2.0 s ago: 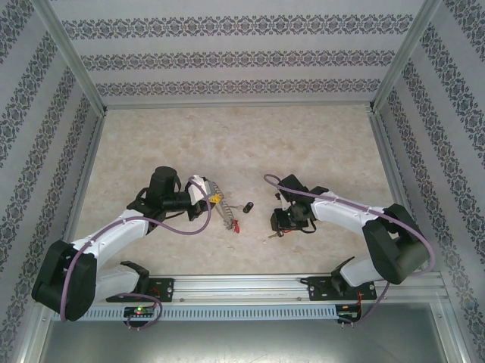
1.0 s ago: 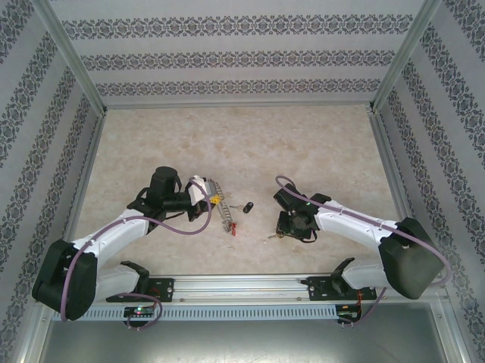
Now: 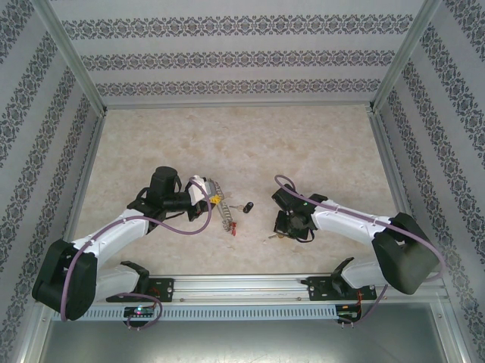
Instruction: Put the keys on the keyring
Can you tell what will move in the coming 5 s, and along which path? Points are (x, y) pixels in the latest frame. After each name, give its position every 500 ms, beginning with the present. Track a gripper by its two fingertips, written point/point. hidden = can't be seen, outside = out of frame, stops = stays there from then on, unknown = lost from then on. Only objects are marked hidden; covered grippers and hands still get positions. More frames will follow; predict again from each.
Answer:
key with red tag: (280, 235) (274, 232) (260, 222) (248, 211) (237, 208) (243, 204) (256, 204) (259, 208) (249, 211) (236, 211) (231, 206)
second key with red tag: (233, 228) (233, 229) (234, 232) (234, 237) (236, 241) (239, 241) (242, 238) stops
robot's left gripper: (220, 200)/(220, 201) (220, 200)/(220, 201) (220, 203)/(220, 204) (223, 210)/(223, 211) (224, 208)/(224, 209) stops
robot's right gripper: (283, 232)/(284, 232) (277, 227)/(277, 227) (259, 216)/(259, 216) (248, 208)/(248, 208) (237, 210)/(237, 210) (232, 205)/(233, 205) (259, 196)/(259, 196) (265, 197)/(265, 197) (251, 209)/(251, 208) (237, 207)/(237, 207) (228, 206)/(228, 206)

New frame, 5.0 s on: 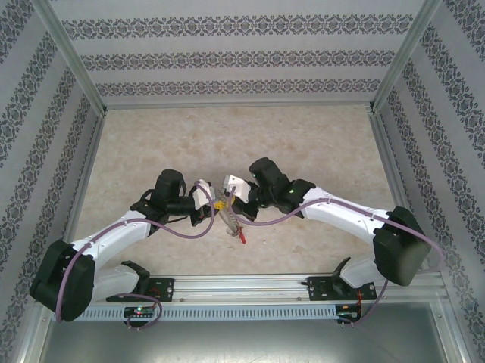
robot's right gripper: (228, 206)/(228, 206) (227, 204)/(227, 203) (230, 202)/(230, 202) (232, 200)/(232, 200) (232, 200)/(232, 200) (231, 199)/(231, 199) (231, 199)/(231, 199) (231, 199)/(231, 199) (232, 199)/(232, 198) (235, 198)/(236, 198) (236, 197)/(236, 197)

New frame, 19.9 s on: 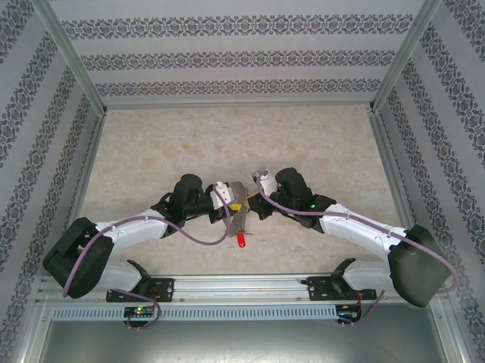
large metal keyring: (237, 209) (238, 209) (238, 209) (239, 209) (239, 208) (238, 208) (237, 208) (239, 209) (239, 214) (232, 221) (217, 220)
key with red tag: (249, 206) (248, 206) (248, 207) (249, 207) (249, 207) (250, 207) (250, 207) (251, 208) (253, 216) (247, 227) (233, 224)
second key with red tag: (241, 239) (243, 238) (244, 237) (245, 237) (245, 236) (245, 237) (244, 238) (244, 240) (243, 243) (229, 249) (215, 247)
robot's left gripper: (238, 197)/(241, 206) (241, 200)/(243, 209) (241, 200)/(242, 204) (243, 200)/(244, 204) (243, 201)/(243, 202) (243, 203)/(243, 203) (244, 204)/(244, 205) (243, 201)/(244, 209) (232, 192)/(238, 208) (217, 187)/(228, 199) (182, 177)/(201, 181)
robot's right gripper: (247, 200)/(247, 200) (247, 199)/(247, 199) (247, 199)/(247, 199) (246, 199)/(246, 199) (250, 199)/(251, 199) (249, 202)/(249, 202) (249, 199)/(250, 199) (252, 201)/(252, 200) (254, 208)/(254, 208) (250, 229)/(251, 229) (229, 213)/(229, 213)

